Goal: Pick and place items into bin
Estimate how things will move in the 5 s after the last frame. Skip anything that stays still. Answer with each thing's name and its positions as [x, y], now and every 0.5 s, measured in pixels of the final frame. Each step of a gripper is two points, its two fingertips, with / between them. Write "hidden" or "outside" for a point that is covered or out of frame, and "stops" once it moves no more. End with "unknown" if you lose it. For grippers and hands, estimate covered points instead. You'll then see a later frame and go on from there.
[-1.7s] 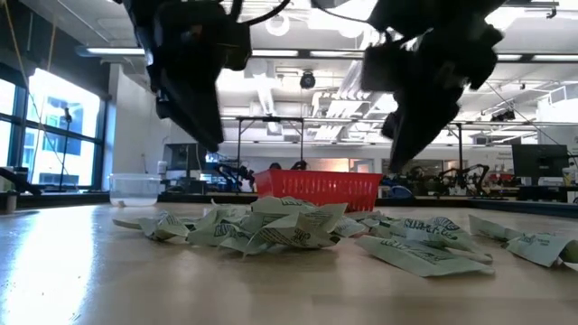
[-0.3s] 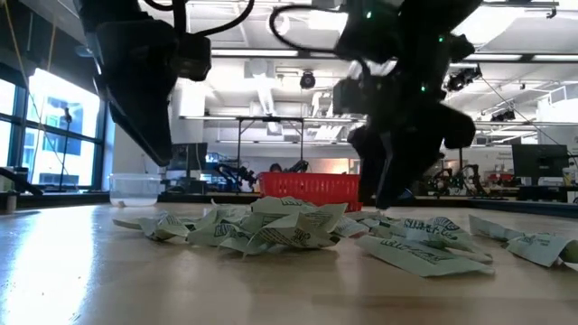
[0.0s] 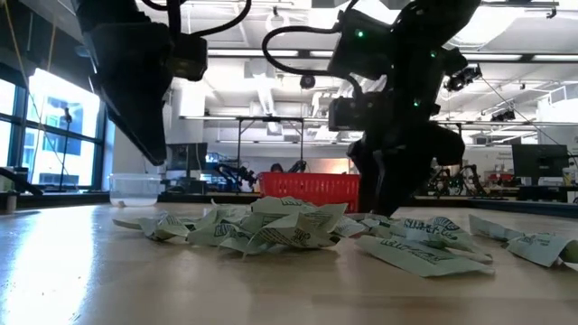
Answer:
crumpled paper packet: [373, 219] [337, 161] [312, 123] hidden hidden hidden hidden hidden hidden hidden hidden
robot's left gripper: [160, 163]/[164, 157] [160, 159]/[163, 154] [165, 157]/[163, 150] [172, 182]/[157, 173] [161, 228]/[136, 223] [141, 210]/[138, 211] [265, 135]/[265, 134] [198, 170]/[155, 167] [178, 222]/[152, 225] [241, 150]/[239, 150] [293, 167]/[294, 166]
robot's right gripper: [374, 225]/[361, 218] [391, 222]/[390, 222] [307, 139]/[307, 141] [345, 121]/[342, 125] [424, 156]/[420, 155] [421, 153]/[421, 149] [437, 155]/[437, 150] [440, 155]/[439, 148] [441, 156]/[440, 151] [441, 156]/[442, 150] [450, 159]/[449, 151]

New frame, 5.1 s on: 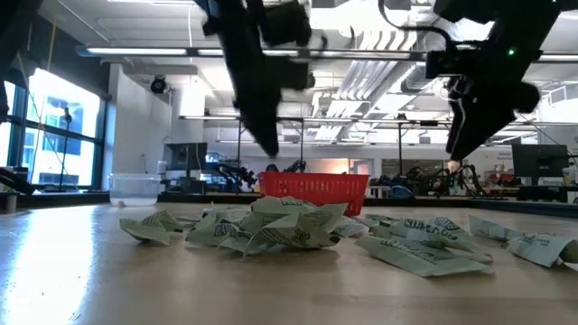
crumpled paper packet: [494, 229] [494, 229] [502, 232] [436, 177] hidden hidden hidden hidden hidden hidden hidden
robot's left gripper: [275, 155]/[278, 150] [192, 133]/[186, 130] [166, 126]/[155, 122] [166, 124]/[154, 123] [186, 123]/[192, 116] [193, 167]/[181, 167] [209, 227]/[195, 231] [169, 173]/[165, 173] [278, 142]/[283, 140] [302, 105]/[311, 93] [242, 120]/[244, 112]
robot's right gripper: [455, 160]/[449, 153] [471, 152]/[485, 181] [496, 269]/[523, 259] [467, 202]/[469, 200] [331, 155]/[332, 155] [329, 126]/[326, 134] [372, 120]/[372, 125] [445, 156]/[456, 160] [417, 134]/[427, 152] [480, 141]/[442, 153] outside/[492, 174]

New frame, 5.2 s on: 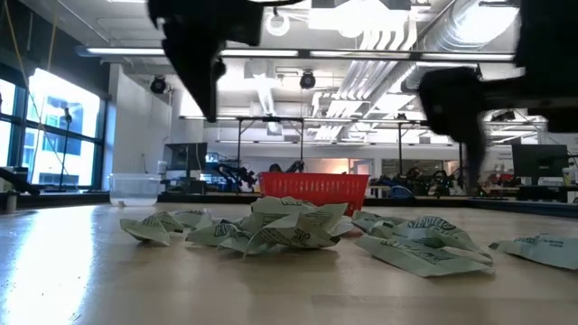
crumpled paper packet: [544, 251] [543, 246] [537, 250] [537, 250] [537, 252] [537, 255] [536, 255] [536, 254] [520, 247] [480, 229] [412, 205]
crumpled paper packet: [438, 234] [446, 233] [453, 238] [453, 238] [452, 239] [452, 239] [454, 237] [463, 236] [462, 232] [452, 227] [451, 227]
flat paper packet: [423, 256] [420, 257] [420, 257] [420, 257] [420, 257] [420, 257] [416, 257] [416, 257] [414, 255] [409, 251] [409, 250]
crumpled paper packet: [377, 222] [381, 203] [381, 203] [381, 203] [381, 203] [381, 203] [380, 205] [380, 205] [378, 205] [372, 207] [361, 208]
robot's left gripper: [212, 121]/[209, 115] [157, 109]/[146, 102] [156, 112]/[147, 104] [164, 110]/[158, 104] [164, 110]/[159, 104] [164, 110]/[158, 104] [157, 113]/[150, 107] [160, 112]/[154, 106] [160, 112]/[154, 106] [157, 113]/[150, 108] [154, 114]/[148, 109]
robot's right gripper: outside/[469, 189] outside/[456, 251] outside/[472, 200] outside/[506, 254] [546, 251]/[501, 246] outside/[464, 225] outside/[482, 256] outside/[492, 204] [576, 277]/[478, 260] [496, 249]/[493, 248] [344, 153]/[345, 154]

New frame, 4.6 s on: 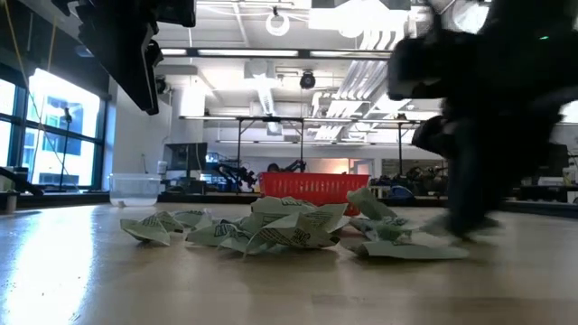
crumpled paper packet: [471, 226] [397, 200] [323, 174] hidden hidden hidden hidden hidden hidden hidden hidden
crumpled paper packet: [190, 219] [190, 219] [190, 219] [190, 219] [190, 219] [190, 219] [190, 219] [190, 219] [227, 185] [301, 119] hidden
crumpled paper packet: [370, 207] [359, 208] [348, 209] stops
robot's left gripper: [157, 113]/[150, 108] [153, 114]/[148, 108] [174, 105]/[172, 99] [179, 133]/[162, 130] [192, 192]/[162, 193] [223, 178]/[206, 183] [215, 190]/[184, 196] [204, 225]/[176, 230] [212, 187]/[207, 188] [307, 135]/[310, 129] [264, 149]/[265, 144]
robot's right gripper: [459, 233]/[456, 232] [338, 145]/[338, 145] [321, 176]/[325, 179] [323, 102]/[329, 114] [388, 105]/[392, 110] [393, 108]/[397, 113] [394, 113]/[396, 115] [401, 122]/[403, 123] [414, 131]/[416, 128] [463, 144]/[458, 136] [453, 153]/[430, 152]

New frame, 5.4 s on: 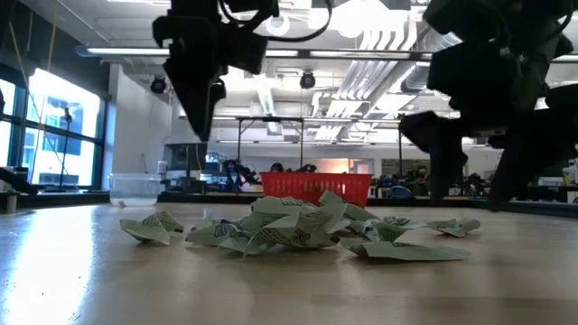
crumpled paper packet: [452, 227] [447, 227] [372, 195] [312, 170] hidden hidden hidden hidden hidden hidden hidden
robot's left gripper: [205, 142]/[200, 135] [176, 155]/[173, 151] [155, 179]/[152, 169] [180, 172]/[168, 161] [171, 160]/[110, 153] [182, 146]/[140, 138] [171, 144]/[135, 139] [145, 173]/[103, 172] [140, 126]/[112, 122] outside outside
robot's right gripper: [486, 209]/[435, 202] [452, 240]/[430, 234] [380, 133]/[380, 133] [306, 137]/[310, 141] [357, 133]/[353, 133] [364, 129]/[362, 124] [363, 128]/[362, 122] [367, 133]/[365, 127] [371, 137]/[369, 132] [366, 136]/[362, 128] [348, 133]/[349, 128]

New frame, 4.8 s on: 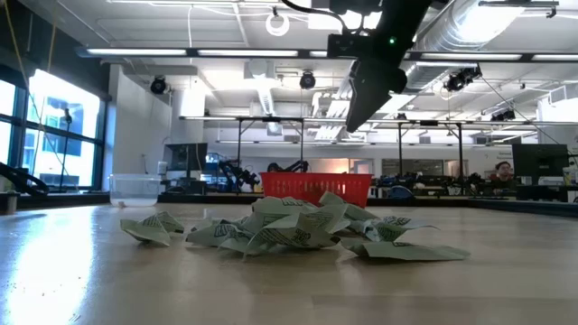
robot's right gripper: [349, 131]/[348, 126] [346, 134]/[349, 129] [341, 131]/[346, 125] [348, 135]/[352, 128] [374, 144]/[374, 136] [375, 146]/[372, 139] [363, 143]/[362, 137] [348, 137]/[348, 133] [341, 134]/[342, 131] [339, 133]/[340, 130] [332, 129]/[334, 127]

